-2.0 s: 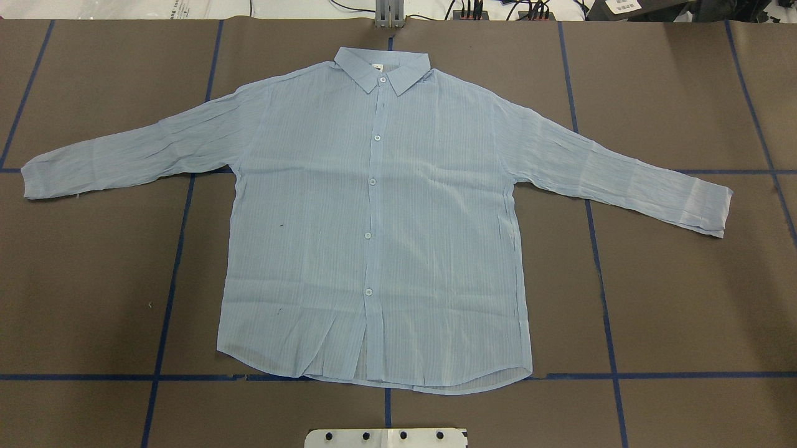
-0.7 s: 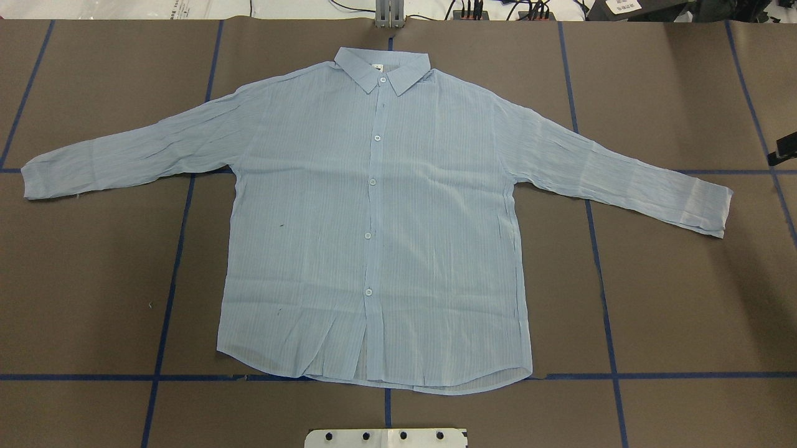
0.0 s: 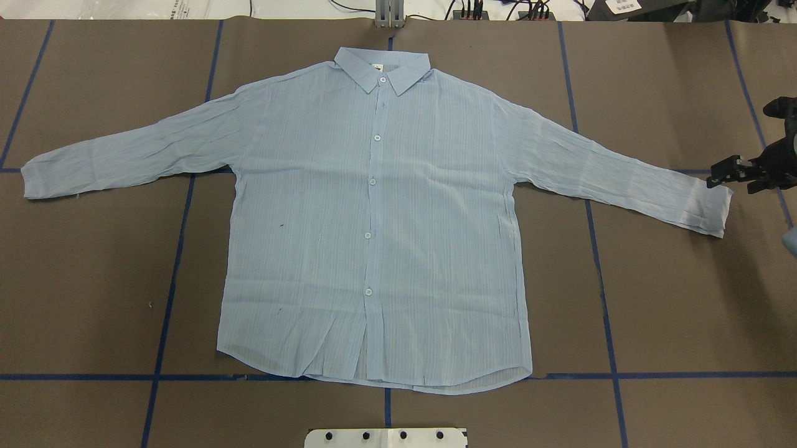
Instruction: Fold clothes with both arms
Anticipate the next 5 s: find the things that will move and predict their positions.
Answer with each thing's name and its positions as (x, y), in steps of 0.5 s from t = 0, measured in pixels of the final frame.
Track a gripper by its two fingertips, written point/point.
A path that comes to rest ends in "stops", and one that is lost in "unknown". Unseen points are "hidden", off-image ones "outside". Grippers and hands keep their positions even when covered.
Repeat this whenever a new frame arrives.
light blue button-up shirt: (376, 217) (376, 217) (375, 216) (372, 216) (369, 215) (363, 216) (353, 218) (347, 220) stops
robot's right gripper: (710, 184)/(748, 189) (712, 196)/(745, 201) (711, 200)/(735, 203) (714, 194)/(714, 194) (672, 156)/(672, 156) (550, 132)/(550, 132) (444, 114)/(444, 114) (352, 119)/(352, 119) (308, 132)/(310, 132) (273, 130)/(316, 134) (316, 113)/(365, 117)

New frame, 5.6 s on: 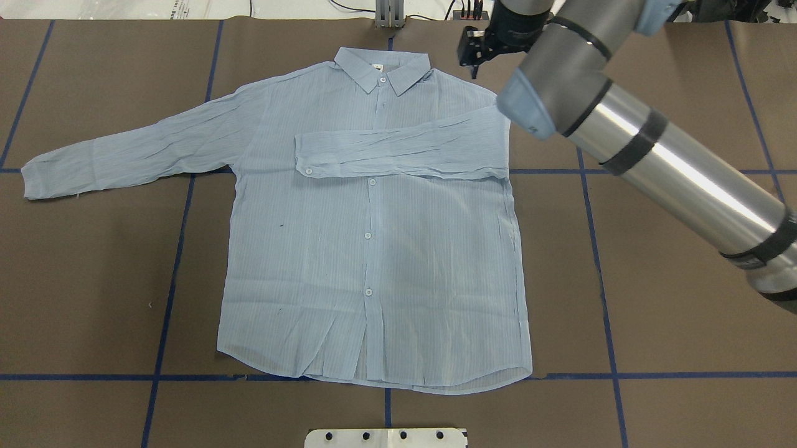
robot's left gripper: outside outside outside/(23, 140) outside/(39, 164) (14, 175)/(52, 180) (15, 189)/(48, 194) (16, 194)/(45, 198) (21, 196)/(42, 199) (37, 193)/(37, 193) (58, 171)/(59, 171) (97, 133)/(98, 133)
robot's right gripper: (477, 75)/(528, 70) (646, 103)/(698, 89) (784, 170)/outside outside outside outside outside outside stops

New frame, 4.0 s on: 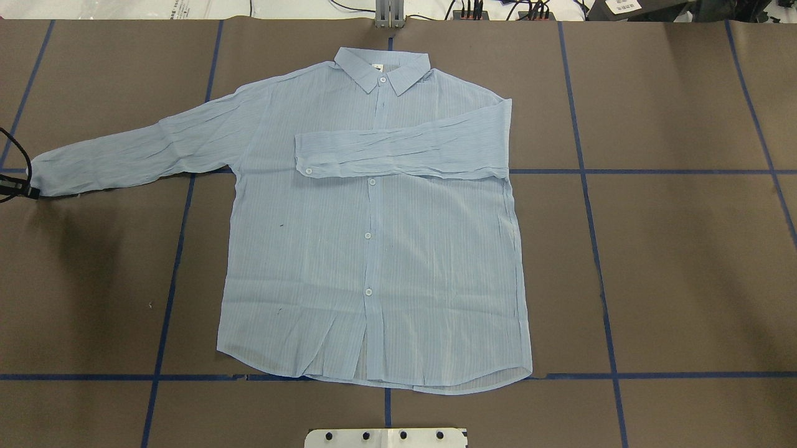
light blue button-up shirt: (345, 221) (349, 221) (353, 221) (360, 221) (368, 223) (372, 226) stops
robot's left gripper: (36, 194)/(37, 194) (56, 174)/(57, 174) (93, 138)/(93, 138) (146, 90)/(147, 90) (253, 85)/(254, 85) (373, 121)/(374, 121) (435, 188)/(437, 188) (428, 222)/(463, 219) (364, 231)/(409, 234) (287, 236)/(333, 245) (201, 263)/(248, 271)
robot's right gripper: outside outside outside outside outside outside outside outside (737, 202)/(787, 207) (641, 257)/(692, 265) (585, 316)/(636, 327)

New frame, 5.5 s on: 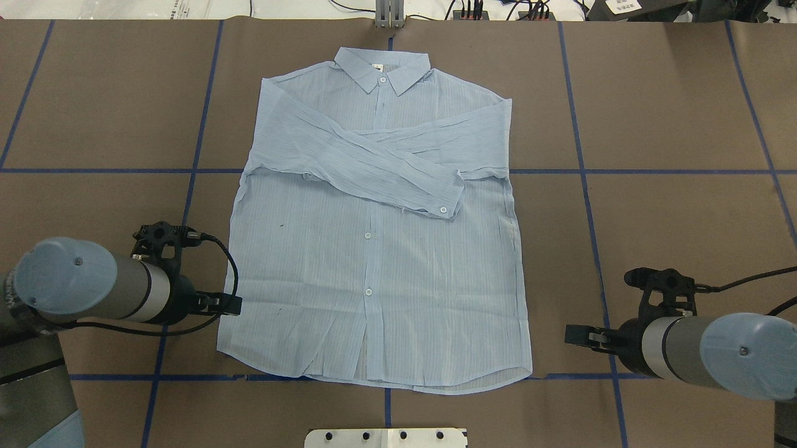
robot's left gripper: (190, 304)/(237, 307) (206, 335)/(243, 333) (217, 339)/(237, 339) (218, 340)/(234, 340) (220, 344)/(234, 343) (228, 345)/(229, 345) (234, 342)/(234, 342) (240, 344)/(241, 344) stops
robot's right gripper: (571, 336)/(622, 347) (570, 338)/(621, 348) (570, 339)/(620, 350) (569, 340)/(620, 351) (568, 343)/(619, 353) (566, 345)/(616, 355) (544, 346)/(590, 360) (520, 344)/(553, 354) (518, 352)/(541, 358) (514, 360)/(524, 363) (526, 369)/(527, 370)

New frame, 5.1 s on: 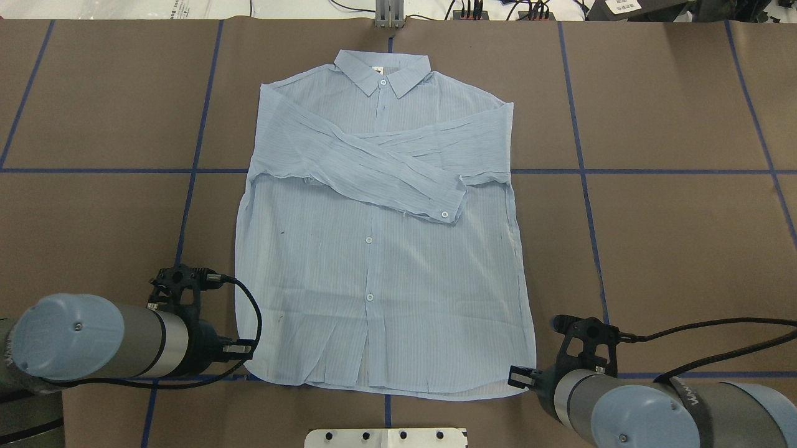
light blue button-up shirt: (384, 234) (400, 283) (410, 312) (407, 260) (406, 225) stops
robot's left gripper: (246, 351)/(246, 351) (249, 424)/(250, 424) (245, 390)/(245, 390) (261, 221)/(262, 221) (265, 156)/(266, 156) (270, 149)/(270, 149) (271, 161)/(272, 161) (271, 166)/(282, 166) (239, 186)/(275, 190) (226, 236)/(266, 241) (242, 270)/(283, 270)
robot's right gripper: (531, 374)/(531, 374) (577, 440)/(577, 440) (590, 413)/(590, 413) (573, 253)/(574, 253) (557, 178)/(557, 178) (544, 166)/(544, 166) (542, 168)/(542, 168) (539, 166)/(547, 168) (535, 151)/(577, 161) stops

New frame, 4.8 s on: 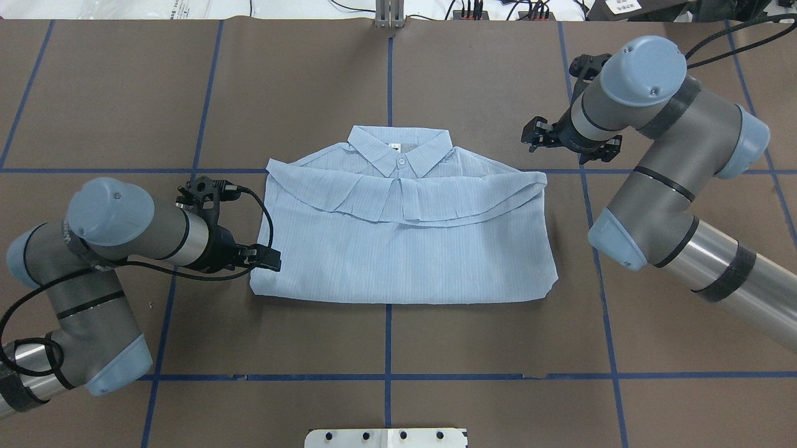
light blue button-up shirt: (403, 224) (403, 224) (405, 224) (398, 225) (345, 221) (311, 192) (290, 164) stops
robot's left gripper: (237, 263)/(278, 265) (251, 275)/(287, 274) (269, 286)/(285, 285) (259, 281)/(260, 281) (192, 196)/(193, 196) (203, 100)/(204, 100) (196, 45)/(208, 49) (172, 52)/(211, 63) (172, 54)/(212, 65) (170, 57)/(209, 69) (167, 59)/(207, 71)
robot's right gripper: (533, 148)/(579, 159) (532, 148)/(578, 159) (533, 148)/(579, 159) (532, 148)/(578, 159) (526, 152)/(571, 162) (513, 151)/(559, 162) (491, 147)/(536, 161) (417, 137)/(457, 157) (379, 143)/(415, 166) (370, 157)/(401, 176) (370, 161)/(397, 177)

